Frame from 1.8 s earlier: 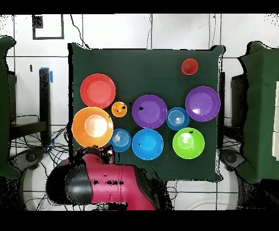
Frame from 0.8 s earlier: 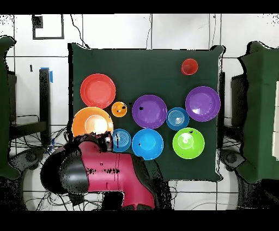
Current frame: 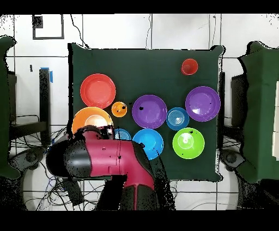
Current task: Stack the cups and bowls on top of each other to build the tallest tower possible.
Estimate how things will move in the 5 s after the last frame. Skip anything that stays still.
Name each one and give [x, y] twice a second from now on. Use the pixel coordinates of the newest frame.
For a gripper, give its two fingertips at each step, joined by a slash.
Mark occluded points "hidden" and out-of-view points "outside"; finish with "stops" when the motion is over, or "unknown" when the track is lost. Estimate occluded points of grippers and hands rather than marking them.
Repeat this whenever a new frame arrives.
gripper: [100, 126]/[110, 126] [104, 129]/[114, 129] [109, 129]/[118, 128] [113, 132]/[122, 131] [113, 135]/[121, 134] [115, 135]/[123, 134] [115, 135]/[124, 134] [115, 135]/[123, 134] [111, 137]/[119, 136] [107, 135]/[116, 134] [108, 133]/[117, 133]

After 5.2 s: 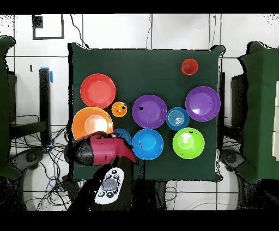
gripper: [109, 134]/[117, 134] [109, 134]/[117, 134] [110, 133]/[118, 133] [110, 132]/[119, 132] [111, 128]/[120, 128] [112, 125]/[121, 125] [113, 124]/[122, 125] [113, 124]/[122, 124] [113, 124]/[122, 124] [115, 122]/[124, 123] [115, 122]/[124, 123]

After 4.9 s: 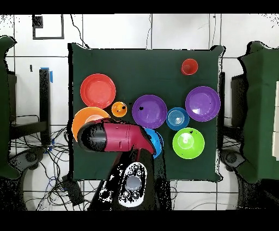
gripper: [115, 122]/[124, 123] [114, 122]/[123, 122] [114, 122]/[123, 122] [114, 122]/[123, 122] [113, 121]/[122, 122] [114, 119]/[123, 120] [124, 117]/[133, 118] [134, 119]/[143, 121] [134, 120]/[143, 122] [132, 120]/[141, 121] [128, 120]/[137, 121]

